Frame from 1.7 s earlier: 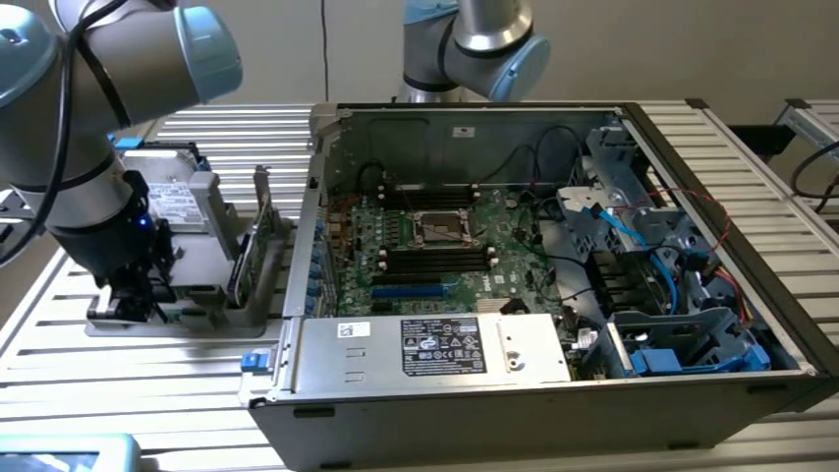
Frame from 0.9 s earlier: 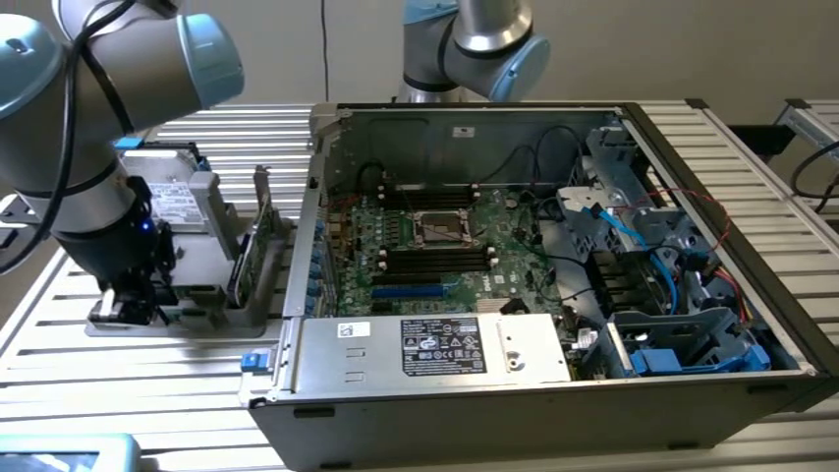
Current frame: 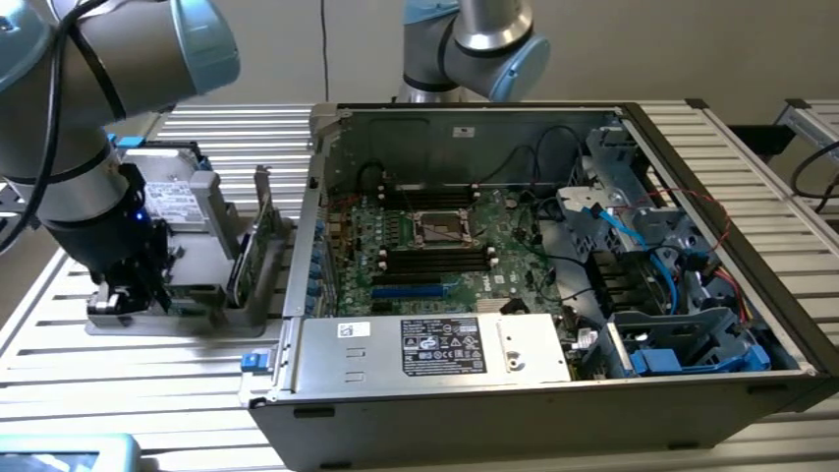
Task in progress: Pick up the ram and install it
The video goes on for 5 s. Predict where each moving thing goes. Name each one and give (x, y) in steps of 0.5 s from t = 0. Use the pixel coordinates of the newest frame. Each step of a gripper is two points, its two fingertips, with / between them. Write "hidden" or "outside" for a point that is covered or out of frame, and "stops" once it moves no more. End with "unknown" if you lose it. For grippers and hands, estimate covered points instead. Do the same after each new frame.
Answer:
green RAM stick: (152, 307) (142, 296) (132, 284) (122, 273) (114, 260) (114, 246) (119, 230) (127, 212) (144, 198) (163, 185) (186, 176)
gripper: (159, 308)/(158, 310) (151, 297)/(150, 299) (143, 285)/(141, 288) (133, 273)/(132, 276) (126, 260)/(125, 263) (130, 245)/(128, 248) (137, 229)/(135, 231) (148, 211)/(146, 214) (165, 196)/(164, 199) (187, 183)/(185, 186) (210, 173)/(208, 176)

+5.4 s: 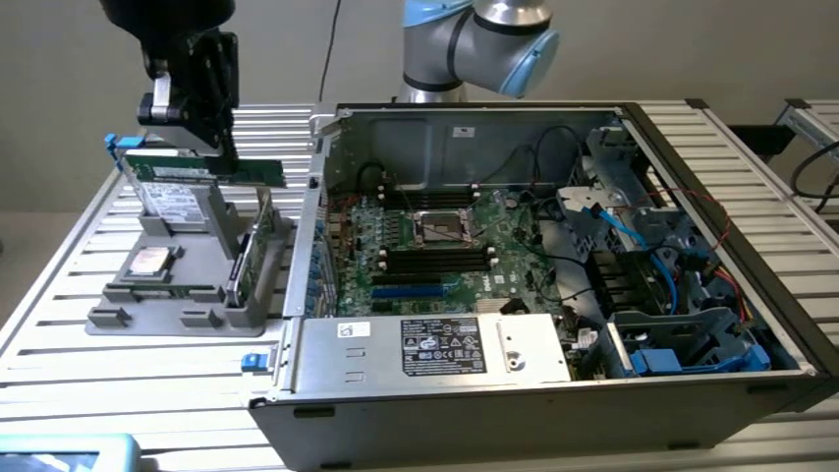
green RAM stick: (206, 170) (232, 168) (259, 166) (286, 166) (313, 165) (340, 165) (366, 164) (388, 162) (406, 158) (418, 156) (421, 155)
gripper: (230, 169)/(228, 172) (256, 166)/(255, 169) (283, 165)/(282, 168) (310, 164)/(309, 167) (336, 164)/(336, 167) (363, 163)/(362, 166) (389, 163)/(388, 165) (410, 160)/(410, 163) (425, 157)/(425, 159) (435, 155)/(436, 157) (438, 154)/(439, 156)

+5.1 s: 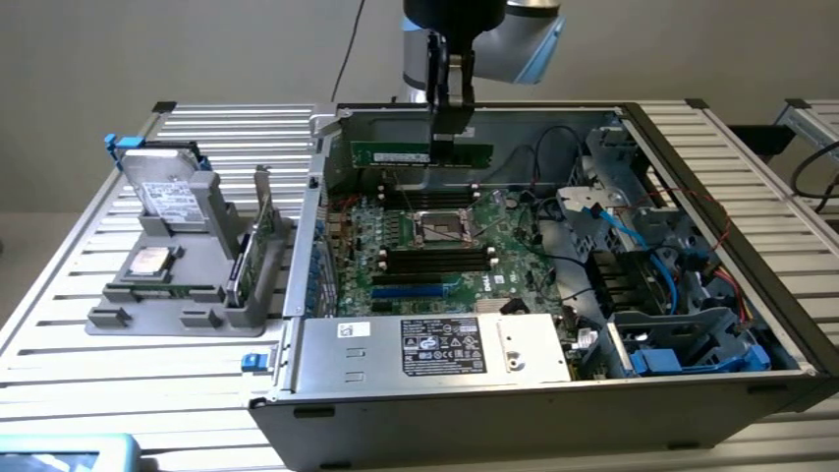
gripper: (439, 153)/(439, 156) (441, 150)/(441, 153) (444, 149)/(445, 151) (447, 146)/(448, 149) (449, 145)/(449, 148) (450, 143)/(451, 145) (451, 142)/(451, 144) (450, 143)/(451, 145) (450, 145)/(450, 148) (449, 152)/(449, 154) (448, 158)/(448, 160)

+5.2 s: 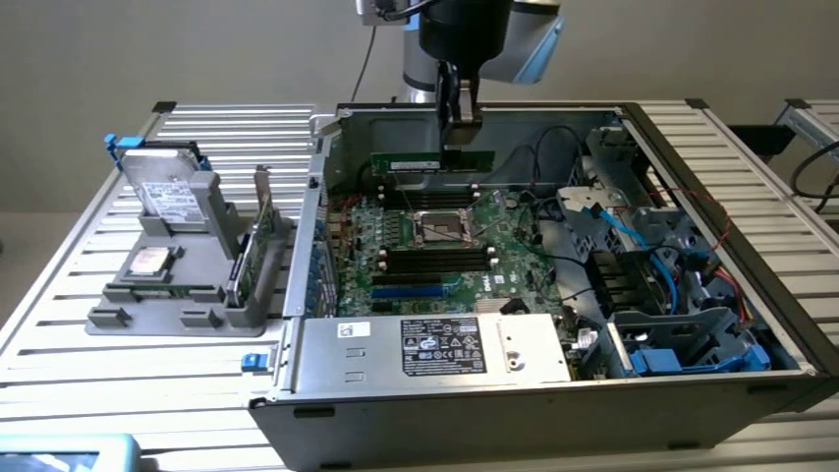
green RAM stick: (433, 163) (433, 167) (435, 169) (437, 170) (438, 173) (438, 176) (438, 180) (439, 184) stops
gripper: (448, 160)/(448, 162) (447, 164)/(448, 166) (448, 166)/(449, 168) (453, 167)/(453, 169) (453, 170)/(453, 172) (452, 174)/(453, 176) (452, 178)/(453, 180) (453, 181)/(453, 183) stops

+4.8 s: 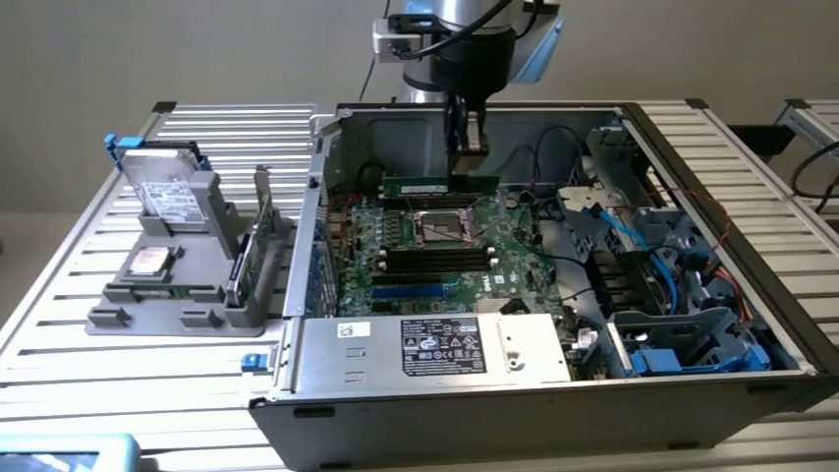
green RAM stick: (440, 187) (440, 191) (440, 195) (440, 199) (440, 203) (440, 206) (440, 209) (440, 212) (440, 216) stops
gripper: (455, 184)/(455, 186) (455, 188)/(455, 190) (455, 192)/(456, 194) (455, 195)/(456, 197) (454, 201)/(455, 203) (454, 204)/(455, 206) (454, 207)/(455, 209) (454, 211)/(455, 213) (454, 215)/(455, 217) stops

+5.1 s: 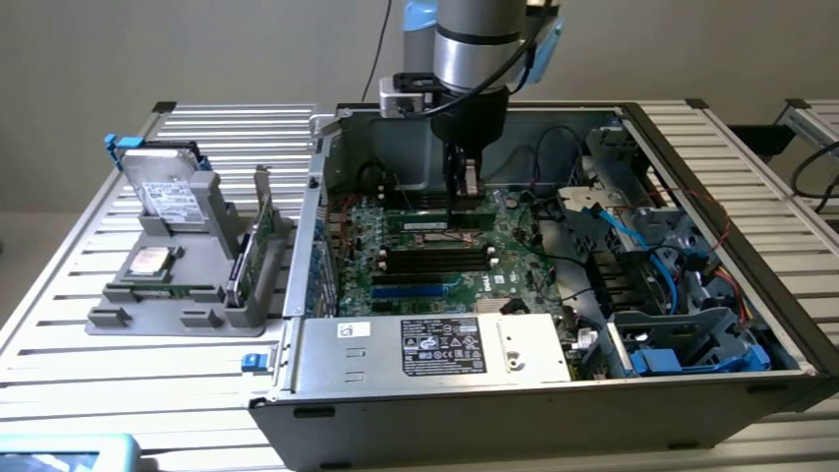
green RAM stick: (440, 223) (440, 224) (440, 225) (440, 227) (440, 228) (440, 231) (440, 234) (440, 237) (439, 241) stops
gripper: (454, 221)/(454, 223) (454, 222)/(455, 224) (454, 222)/(455, 224) (454, 224)/(455, 226) (454, 226)/(455, 228) (454, 229)/(455, 231) (454, 232)/(454, 234) (453, 234)/(453, 236) (452, 238)/(452, 240) stops

